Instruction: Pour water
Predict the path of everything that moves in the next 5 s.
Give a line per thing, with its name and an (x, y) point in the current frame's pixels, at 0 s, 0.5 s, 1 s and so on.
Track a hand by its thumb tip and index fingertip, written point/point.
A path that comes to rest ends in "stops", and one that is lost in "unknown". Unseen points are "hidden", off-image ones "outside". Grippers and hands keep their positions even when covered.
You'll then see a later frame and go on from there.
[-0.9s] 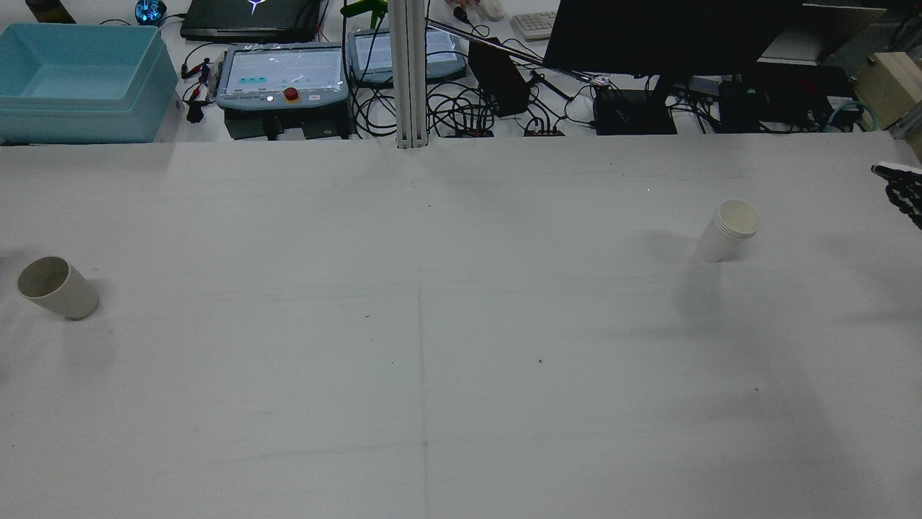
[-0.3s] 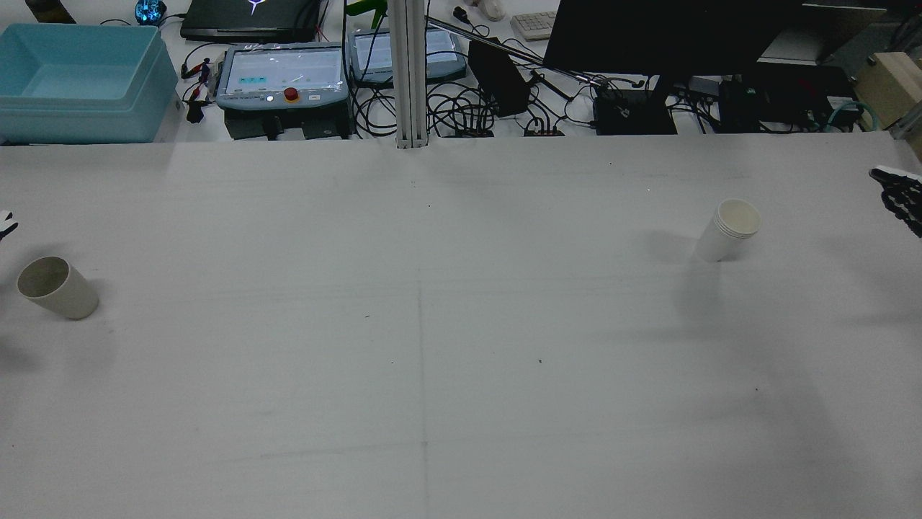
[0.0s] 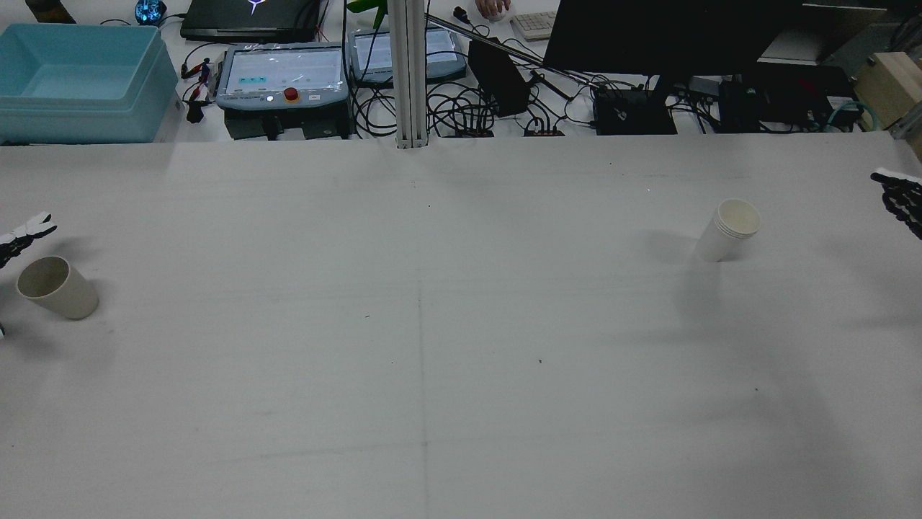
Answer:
white paper cup: (59, 288) (59, 288) (59, 288) (60, 286) (60, 284) (60, 281) (57, 273) (52, 269) (41, 271) (36, 272) (30, 272)
white paper cup with ridged rim: (729, 231) (729, 231) (729, 231) (729, 231) (729, 231) (729, 231) (729, 231) (729, 231) (732, 232) (742, 236) (751, 240)
left robot hand: (3, 334)/(49, 215) (28, 331)/(74, 217) (41, 334)/(87, 222) (49, 325)/(86, 235) (57, 315)/(84, 250) (64, 303)/(82, 261) (69, 283)/(83, 252) (64, 277)/(78, 248) (52, 279)/(65, 250) (45, 280)/(59, 251) (38, 282)/(52, 252)
right robot hand: (921, 239)/(872, 174) (921, 241)/(873, 176) (921, 242)/(877, 177) (921, 241)/(879, 175) (921, 240)/(881, 173) (916, 241)/(882, 173) (866, 247)/(843, 179) (794, 249)/(769, 181) (742, 267)/(721, 200) (752, 268)/(723, 211) (761, 269)/(726, 222)

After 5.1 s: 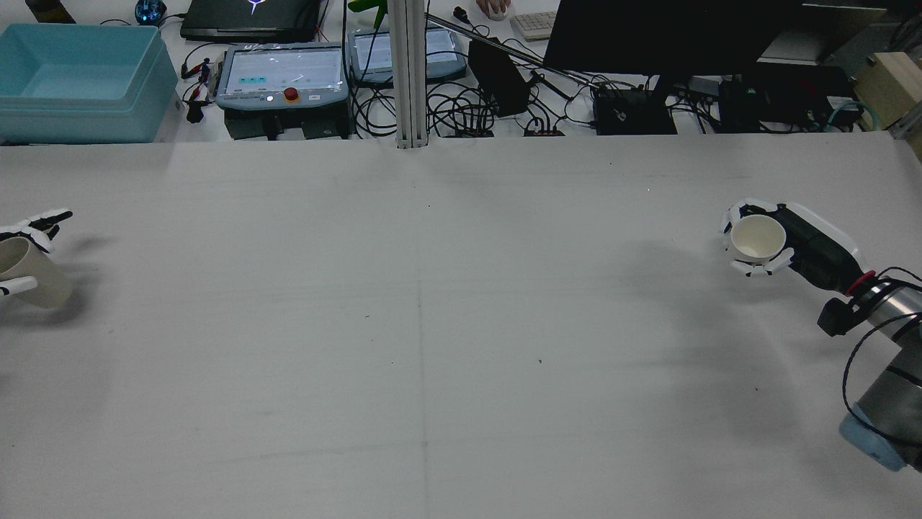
white paper cup: (29, 272) (55, 248) (196, 241) (312, 241) (226, 241) (137, 242) (47, 242) hidden hidden (2, 306) (9, 310)
white paper cup with ridged rim: (753, 241) (851, 130) hidden (617, 3) (665, 35) (715, 67) (764, 99) (814, 170) (839, 195) (847, 200) (815, 203)
left robot hand: (36, 283)/(50, 252) (62, 258)/(81, 224) (210, 258)/(231, 225) (330, 261)/(349, 229) (243, 259)/(262, 226) (151, 257)/(171, 224) (59, 255)/(79, 221) outside outside (3, 319)/(16, 285) (19, 330)/(36, 296)
right robot hand: (764, 270)/(726, 225) (860, 160)/(807, 127) outside (611, 22)/(589, 0) (662, 56)/(636, 32) (714, 90)/(683, 64) (767, 125)/(731, 97) (815, 191)/(784, 162) (841, 212)/(810, 185) (849, 205)/(825, 182) (833, 182)/(837, 131)

